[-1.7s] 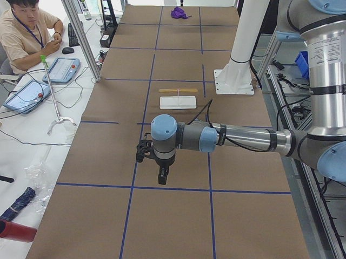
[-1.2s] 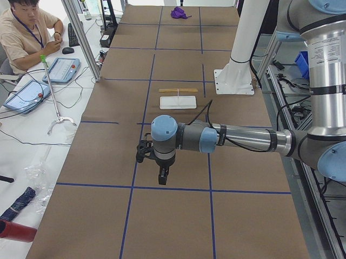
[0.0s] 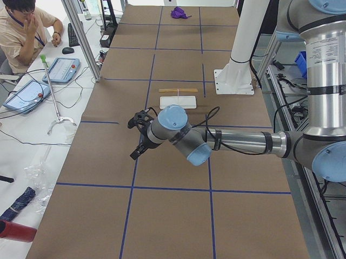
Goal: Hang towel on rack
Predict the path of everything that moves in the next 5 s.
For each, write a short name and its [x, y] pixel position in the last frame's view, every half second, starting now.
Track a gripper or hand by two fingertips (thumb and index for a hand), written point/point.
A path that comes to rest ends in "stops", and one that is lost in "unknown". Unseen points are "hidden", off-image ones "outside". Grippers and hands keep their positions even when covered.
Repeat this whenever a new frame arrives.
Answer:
purple towel: [180, 13] [180, 13] [180, 13] [180, 13] [180, 13] [180, 13] [179, 14] [174, 17] [170, 20] [165, 25] [161, 29]
hand on the left: [26, 21]/[32, 15] [27, 21]/[32, 16] [28, 22]/[33, 17] [29, 22]/[34, 18] [29, 22]/[34, 18] [30, 23]/[34, 19] [30, 24]/[35, 19] [30, 24]/[35, 19] [33, 26]/[37, 21] [44, 32]/[48, 30] [55, 39]/[59, 40]
robot's left gripper: [134, 156]/[148, 143] [131, 149]/[146, 138] [128, 143]/[144, 133] [127, 140]/[143, 130] [127, 139]/[144, 129] [127, 138]/[144, 129] [126, 137]/[143, 127] [126, 130]/[140, 119] [131, 123]/[143, 111] [145, 101]/[148, 87] [153, 78]/[150, 67]
robot's right gripper: [170, 2]/outside [175, 7]/[172, 2] [180, 12]/[177, 7] [185, 15]/[182, 11] [187, 16]/[184, 13] [186, 17]/[183, 14] [184, 16]/[183, 16] [179, 15]/[179, 15] [171, 13]/[171, 12] [168, 10]/[168, 10] [161, 17]/[161, 17]

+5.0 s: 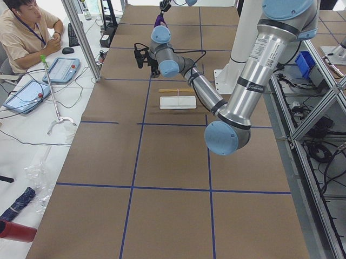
purple towel: [161, 29] [167, 44] [169, 51] [169, 50] [169, 50] [169, 51] [169, 60] [169, 68] [169, 76] [170, 84] [172, 90]
robot's left gripper: [153, 76]/[150, 66] [155, 66]/[150, 56] [158, 62]/[153, 53] [167, 62]/[162, 53] [170, 61]/[165, 53] [169, 57]/[168, 55] [169, 55]/[169, 55] [167, 56]/[167, 56] [166, 60]/[166, 60] [169, 74]/[169, 74] [168, 94]/[168, 93]
robot's right gripper: [161, 18]/[161, 18] [165, 30]/[164, 30] [172, 33]/[172, 33] [172, 33]/[171, 33] [170, 33]/[170, 33] [169, 33]/[169, 33] [169, 33]/[169, 33] [172, 36]/[169, 36] [175, 38]/[168, 36] [169, 38]/[165, 32] [168, 33]/[165, 26]

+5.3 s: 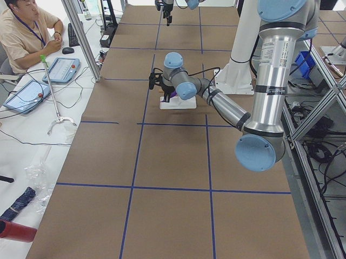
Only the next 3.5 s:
hand on the left: [57, 40]/[61, 41] [57, 40]/[61, 41] [56, 39]/[61, 40] [56, 39]/[61, 40] [56, 39]/[61, 40] [56, 39]/[61, 40] [53, 40]/[57, 41] [40, 41]/[44, 41]
robot's left gripper: [166, 101]/[166, 101] [164, 109]/[166, 102] [152, 132]/[157, 119] [144, 157]/[150, 141] [147, 182]/[152, 164] [156, 185]/[160, 166] [155, 181]/[159, 162] [155, 180]/[159, 161]
robot's right gripper: [168, 26]/[165, 19] [170, 22]/[167, 14] [170, 12]/[170, 6] [174, 6]/[174, 1] stops

